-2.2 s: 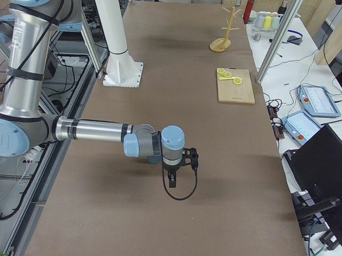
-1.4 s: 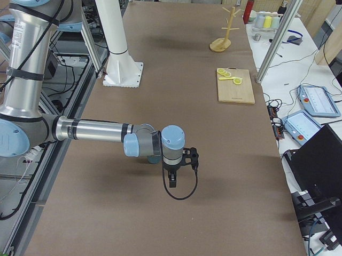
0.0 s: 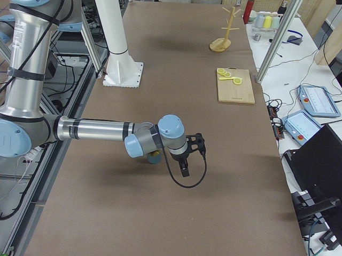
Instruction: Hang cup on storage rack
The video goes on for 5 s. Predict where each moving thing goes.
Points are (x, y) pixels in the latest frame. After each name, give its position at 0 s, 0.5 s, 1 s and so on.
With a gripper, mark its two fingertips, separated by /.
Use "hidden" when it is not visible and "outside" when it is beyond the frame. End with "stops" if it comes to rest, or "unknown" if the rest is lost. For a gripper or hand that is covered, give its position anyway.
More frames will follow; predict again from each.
blue cup with yellow interior: (154, 156) (154, 156) (154, 156) (154, 156) (154, 155) (155, 155) (155, 155) (155, 154) (157, 154) (168, 147) (179, 140)
robot's right gripper: (183, 155)/(187, 173) (179, 151)/(180, 169) (165, 152)/(166, 169) (158, 149)/(158, 165) (156, 148)/(157, 164) (156, 149)/(157, 165) (155, 151)/(156, 165) (155, 157)/(156, 160) (156, 157)/(156, 158) (160, 154)/(160, 154) (176, 146)/(176, 146)

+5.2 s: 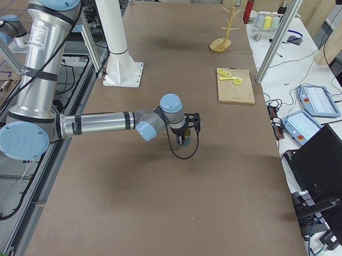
blue cup with yellow interior: (183, 138) (198, 113) (195, 94) (189, 76) (185, 72) stops
robot's left gripper: outside outside outside outside outside outside outside outside outside/(198, 2) (202, 11)/(197, 15) (201, 21)/(196, 25)
robot's right gripper: (184, 140)/(184, 140) (199, 115)/(199, 115) (196, 88)/(196, 89) (188, 74)/(188, 75) (183, 71)/(183, 71) (182, 72)/(182, 72) (183, 70)/(182, 72) (189, 62)/(185, 70) (198, 69)/(195, 78) (207, 81)/(206, 91) (212, 101)/(213, 112)

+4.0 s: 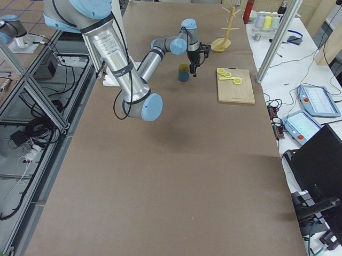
robot's left gripper: outside/(198, 1) (203, 10)/(197, 14) (202, 20)/(196, 24) (199, 34)/(193, 37) (190, 48)/(184, 52) (186, 57)/(180, 61) (187, 63)/(181, 67) (188, 65)/(182, 69) stops
robot's right gripper: (198, 68)/(194, 76) (206, 80)/(205, 90) (212, 99)/(213, 110) (208, 124)/(211, 138) (198, 147)/(201, 163) (190, 160)/(193, 177) (188, 162)/(191, 180) stops

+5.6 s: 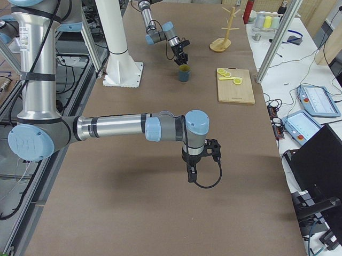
blue cup with yellow interior: (184, 73) (184, 72) (183, 72) (185, 70) (191, 65) (198, 60) (204, 54) (208, 49) (214, 41) (220, 34) (227, 29)
robot's left gripper: (187, 69)/(185, 71) (188, 69)/(186, 70) (187, 69)/(187, 70) (188, 68)/(188, 68) (193, 64)/(193, 64) (199, 60)/(199, 60) (204, 56)/(204, 56) (206, 52)/(206, 52) (209, 48)/(209, 48) (215, 42)/(216, 42) (223, 36)/(223, 35)

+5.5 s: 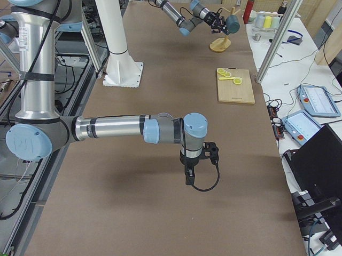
blue cup with yellow interior: (232, 24) (234, 22) (236, 20) (236, 18) (234, 19) stops
robot's left gripper: (226, 35)/(226, 34) (227, 32)/(227, 31) (230, 28)/(231, 28) (230, 28)/(230, 28) (228, 29)/(229, 28) (227, 29)/(228, 28) (226, 29)/(226, 28) stops

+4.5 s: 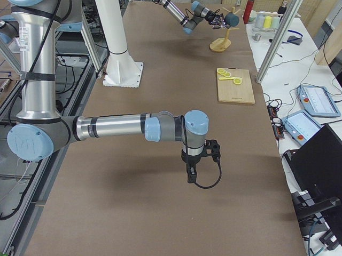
robot's left gripper: (226, 29)/(226, 29) (225, 31)/(227, 26) (221, 33)/(228, 22) (219, 30)/(225, 20) (215, 24)/(221, 13) (212, 24)/(216, 12) (208, 26)/(209, 17) (207, 26)/(204, 20) (208, 25)/(202, 24) (207, 26)/(199, 29) (210, 24)/(202, 30)

